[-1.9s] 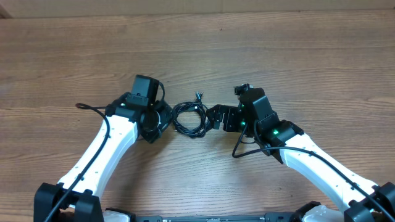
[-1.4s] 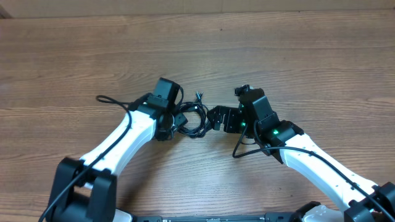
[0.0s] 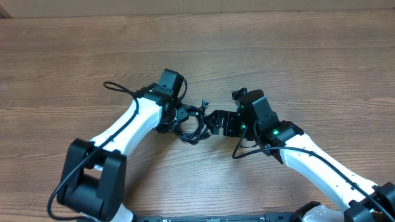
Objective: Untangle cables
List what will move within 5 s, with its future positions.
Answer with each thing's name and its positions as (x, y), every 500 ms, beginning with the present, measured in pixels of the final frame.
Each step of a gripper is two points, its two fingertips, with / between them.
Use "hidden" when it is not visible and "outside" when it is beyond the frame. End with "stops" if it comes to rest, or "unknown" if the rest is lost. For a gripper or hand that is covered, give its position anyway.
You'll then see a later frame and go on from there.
black coiled cable bundle: (191, 123) (191, 117) (191, 108) (193, 105) (200, 108) (201, 107) (201, 106) (201, 102) (199, 101) (192, 105) (187, 107)
robot's left gripper: (170, 124)/(181, 117) (174, 120)/(174, 120) (173, 102)/(173, 102) (177, 103)/(177, 103) (183, 105)/(183, 105) (184, 104)/(184, 104) (182, 103)/(182, 103) (186, 104)/(186, 104) (190, 104)/(190, 104) (180, 107)/(180, 107) (175, 107)/(175, 107)
robot's right gripper: (206, 121)/(230, 122) (207, 122)/(231, 123) (201, 122)/(220, 124) (203, 118)/(212, 122) (208, 126)/(216, 129) (208, 129)/(218, 132) (198, 122)/(208, 123) (203, 127)/(213, 129) (205, 128)/(221, 132) (202, 129)/(227, 135) (199, 125)/(223, 131)

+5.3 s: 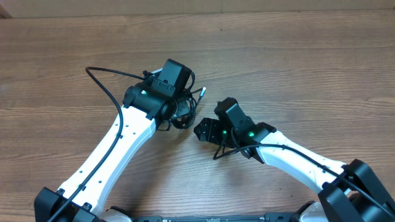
black coiled cable bundle: (183, 109) (187, 108) (191, 108) (195, 106) (199, 101) (201, 99) (199, 103) (193, 119) (191, 128) stops
robot's left gripper: (171, 108)/(171, 108) (173, 108)/(173, 108) (180, 108)/(180, 108) (191, 106)/(192, 106) (208, 93)/(208, 93) (212, 85)/(213, 85) (209, 73)/(209, 73) (187, 94)/(190, 89) (160, 114)/(181, 98) (166, 118)/(175, 114) (167, 123)/(183, 115)
robot's right gripper: (196, 131)/(214, 135) (195, 117)/(209, 120) (195, 122)/(205, 124) (202, 123)/(212, 126) (202, 117)/(212, 121) (193, 111)/(201, 115) (193, 115)/(204, 119) (203, 131)/(216, 135) (205, 127)/(231, 130) stops

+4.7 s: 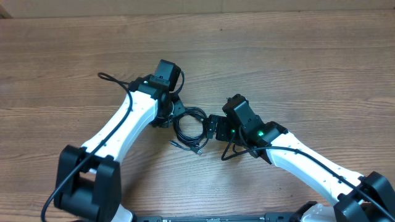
black coiled cable bundle: (190, 128) (192, 123) (194, 121) (195, 121) (199, 121) (206, 120) (212, 118) (208, 115) (204, 111) (226, 125) (228, 126)
robot's left gripper: (168, 119)/(176, 115) (175, 120)/(180, 118) (178, 117)/(179, 117) (181, 118)/(181, 118) (187, 115)/(187, 115) (199, 112)/(199, 112) (198, 108)/(198, 108) (193, 105)/(193, 105) (177, 97)/(177, 96) (174, 104)/(181, 94) (187, 115)/(200, 104)
robot's right gripper: (206, 126)/(232, 130) (206, 126)/(232, 130) (205, 127)/(231, 130) (204, 127)/(224, 136) (210, 124)/(222, 135) (218, 122)/(230, 132) (227, 126)/(232, 130) (226, 125)/(231, 129) (227, 124)/(233, 129) (241, 130)/(253, 138) (237, 114)/(257, 124)

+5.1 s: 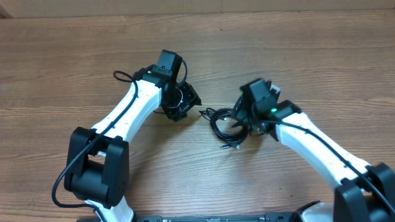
black coiled cable bundle: (228, 126) (229, 126) (229, 126) (227, 125) (216, 121) (212, 116) (208, 110) (204, 110) (199, 111) (198, 108) (209, 96)
robot's left gripper: (189, 114)/(201, 104) (199, 120)/(211, 109) (204, 117)/(214, 108) (207, 118)/(208, 117) (194, 107)/(194, 107) (193, 95)/(193, 95) (192, 95)/(192, 95) (189, 93)/(189, 93) (179, 91)/(179, 91) (182, 83)/(182, 83) (186, 78)/(186, 78)
robot's right gripper: (238, 108)/(258, 119) (248, 93)/(270, 107) (252, 104)/(275, 117) (252, 105)/(275, 118) (230, 115)/(252, 126) (216, 115)/(236, 128) (216, 113)/(226, 124) (220, 119)/(220, 119) (212, 120)/(212, 120) (210, 128)/(210, 128) (228, 112)/(228, 112)

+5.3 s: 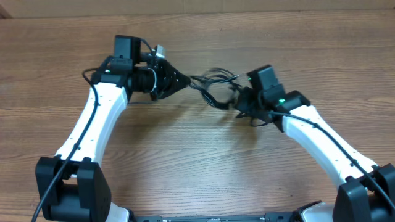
black coiled cable bundle: (217, 88) (223, 96) (227, 99) (227, 99) (226, 99) (222, 97) (217, 96) (200, 95) stops
robot's left gripper: (185, 84)/(188, 80) (173, 99)/(194, 86) (181, 104)/(207, 92) (160, 98)/(186, 84) (143, 98)/(167, 81) (142, 100)/(167, 83) (148, 104)/(175, 90) (169, 100)/(195, 92) (163, 98)/(190, 91) (164, 84)/(192, 84) (168, 84)/(194, 88)
robot's right gripper: (244, 104)/(244, 104) (225, 103)/(225, 103) (226, 99)/(244, 101) (218, 91)/(234, 95) (218, 87)/(228, 93) (215, 92)/(215, 92) (214, 98)/(214, 98) (216, 95)/(217, 95) (215, 97)/(225, 99) (213, 96)/(238, 101) (218, 99)/(243, 104)

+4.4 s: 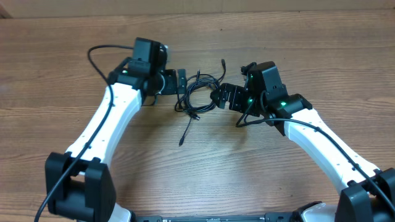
black coiled cable bundle: (199, 95) (199, 95) (199, 95) (198, 94) (196, 96) (200, 89) (205, 89) (209, 96) (213, 98) (214, 95) (217, 96)
robot's left gripper: (159, 84)/(187, 82) (168, 86)/(195, 90) (173, 90)/(193, 93) (177, 91)/(190, 93) (183, 94)/(183, 94) (185, 86)/(185, 86) (189, 92)/(189, 92) (195, 95)/(195, 95) (205, 99)/(206, 99) (212, 92)/(213, 92) (220, 97)/(220, 97)
robot's right gripper: (213, 96)/(237, 101) (217, 98)/(242, 104) (220, 97)/(246, 103) (221, 97)/(246, 103) (221, 97)/(246, 103) (220, 98)/(246, 103) (211, 94)/(231, 98) (227, 91)/(243, 95) (234, 88)/(251, 93) (227, 94)/(244, 98) (230, 84)/(249, 89)

